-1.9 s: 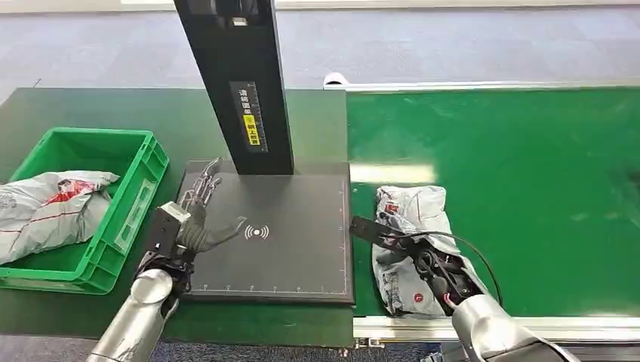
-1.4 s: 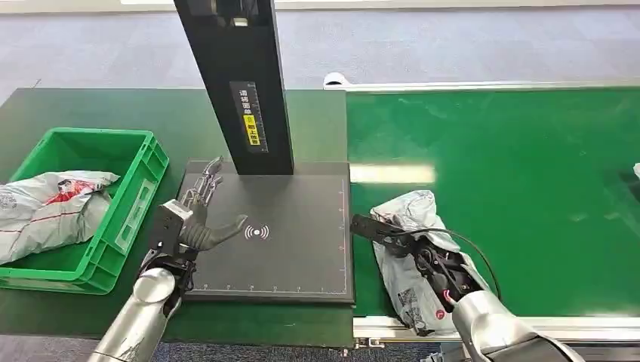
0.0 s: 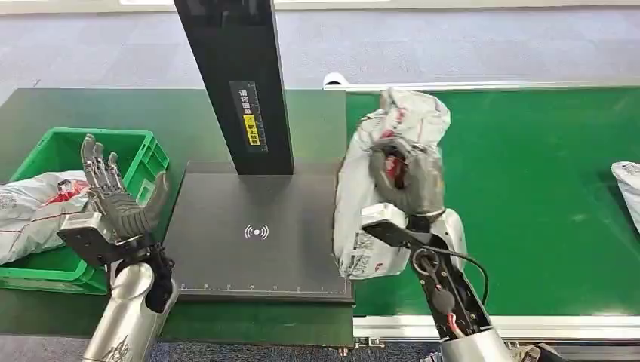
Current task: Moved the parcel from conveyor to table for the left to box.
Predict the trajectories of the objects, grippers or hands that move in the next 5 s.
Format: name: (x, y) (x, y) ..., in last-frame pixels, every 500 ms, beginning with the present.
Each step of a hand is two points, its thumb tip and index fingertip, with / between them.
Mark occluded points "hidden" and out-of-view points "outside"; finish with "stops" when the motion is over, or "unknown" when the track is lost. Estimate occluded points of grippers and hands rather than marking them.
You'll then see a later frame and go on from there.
small white parcel with red print: (388, 183) (350, 201) (313, 218) (304, 229) (313, 240) (312, 240) (310, 240) (310, 240) (307, 234) (301, 236) (245, 209)
large white parcel with cartoon print: (631, 191) (628, 196) (625, 202) (621, 208) (618, 213) (616, 219) (613, 222) (611, 226) (608, 229) (605, 230) (602, 231)
left robot hand: (163, 173)/(90, 135) (177, 162)/(106, 123) (191, 151)/(122, 111) (207, 150)/(147, 110) (213, 152)/(157, 112) (216, 160)/(164, 118) (228, 199)/(188, 145) (272, 216)/(274, 175) (316, 244)/(328, 201) (299, 241)/(312, 211) (227, 211)/(238, 186)
right robot hand: (381, 156)/(392, 148) (329, 181)/(332, 171) (277, 207)/(272, 193) (262, 224)/(249, 205) (249, 242)/(221, 209) (252, 237)/(247, 188) (337, 180)/(371, 129) (352, 193)/(382, 146) (337, 209)/(356, 159) (344, 196)/(371, 138) (360, 190)/(396, 128)

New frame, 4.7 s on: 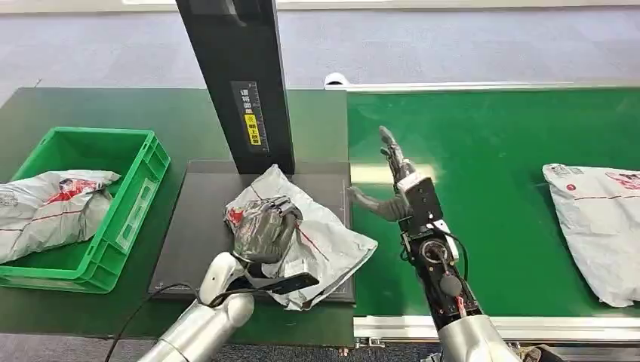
small white parcel with red print: (298, 238) (210, 190) (194, 207) (195, 216) (195, 216) (195, 216) (190, 205) (187, 189) (170, 162) (140, 163) (110, 163)
large white parcel with cartoon print: (604, 231) (601, 232) (598, 233) (594, 234) (590, 234) (586, 235) (581, 236) (577, 236) (573, 235) (566, 234) (560, 234)
left robot hand: (286, 236)/(300, 213) (188, 195)/(196, 168) (64, 180)/(51, 149) (48, 187)/(28, 155) (124, 145)/(55, 126) (180, 215)/(200, 177) (190, 214)/(198, 187) (178, 201)/(184, 181) (151, 178)/(154, 155) (128, 175)/(127, 151) (105, 171)/(99, 148)
right robot hand: (350, 189)/(382, 127) (367, 190)/(405, 129) (366, 192)/(404, 132) (356, 192)/(391, 130) (351, 198)/(382, 136) (352, 195)/(381, 132) (348, 197)/(376, 136) (350, 200)/(377, 138) (348, 201)/(375, 139) (342, 201)/(369, 140) (337, 201)/(364, 140)

